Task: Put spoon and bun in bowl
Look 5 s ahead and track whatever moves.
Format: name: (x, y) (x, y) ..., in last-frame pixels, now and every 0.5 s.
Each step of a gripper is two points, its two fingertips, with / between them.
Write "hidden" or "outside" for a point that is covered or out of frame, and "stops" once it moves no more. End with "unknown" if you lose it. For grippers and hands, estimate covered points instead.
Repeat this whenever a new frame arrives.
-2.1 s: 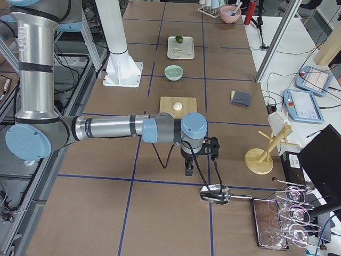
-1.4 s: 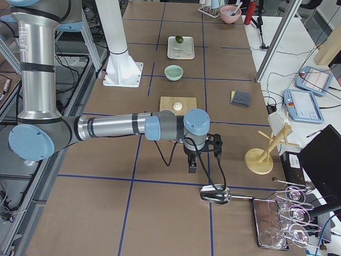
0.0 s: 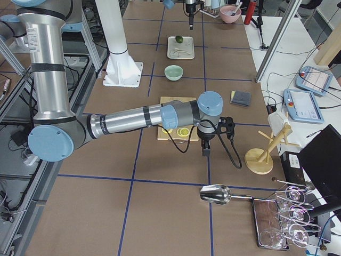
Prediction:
robot's left gripper: (190, 30)/(189, 34) (186, 42)/(187, 47) (184, 48)/(184, 54) (182, 50)/(182, 56) (182, 51)/(182, 56) (182, 53)/(182, 55) (182, 52)/(182, 53) (184, 49)/(184, 50) (186, 52)/(187, 53) (187, 57)/(188, 57) (183, 61)/(184, 61)
robot's right gripper: (204, 134)/(205, 151) (206, 124)/(205, 140) (203, 116)/(202, 132) (201, 111)/(200, 126) (201, 108)/(200, 122) (200, 107)/(199, 121) (199, 105)/(198, 120) (197, 100)/(196, 114) (192, 96)/(190, 108) (186, 96)/(185, 107) (182, 98)/(181, 109)

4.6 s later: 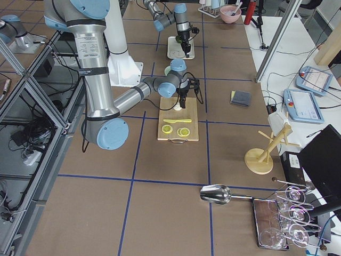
white bun: (177, 106) (177, 106) (177, 106) (178, 105) (178, 101) (178, 90) (176, 74) (175, 74) stops
white spoon: (183, 54) (182, 58) (181, 61) (181, 63) hidden hidden (177, 70) stops
robot's left gripper: (186, 59)/(187, 59) (182, 62)/(183, 62) (182, 64)/(182, 64) (180, 67)/(180, 67) (179, 67)/(181, 68) (180, 56)/(184, 58) (190, 41)/(191, 45) (197, 29)/(196, 35) (201, 18)/(199, 25) (204, 5)/(201, 12) outside/(201, 3)
robot's right gripper: (185, 97)/(184, 108) (181, 99)/(180, 109) (178, 102)/(177, 110) (177, 105)/(177, 107) (178, 101)/(178, 102) (181, 90)/(181, 91) (178, 72)/(178, 73) (172, 66)/(172, 67) (174, 59)/(173, 68) (176, 57)/(175, 68) (180, 60)/(179, 71)

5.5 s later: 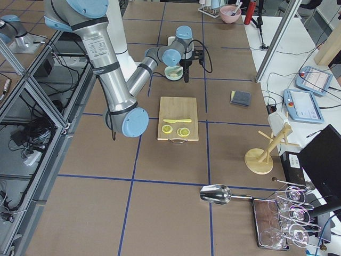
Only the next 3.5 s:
robot's right gripper: (187, 75)/(188, 86) (195, 104)/(199, 117) (198, 140)/(203, 157) (195, 162)/(199, 181) (190, 169)/(193, 188) (194, 166)/(194, 186) (195, 162)/(195, 182) (195, 160)/(196, 179)

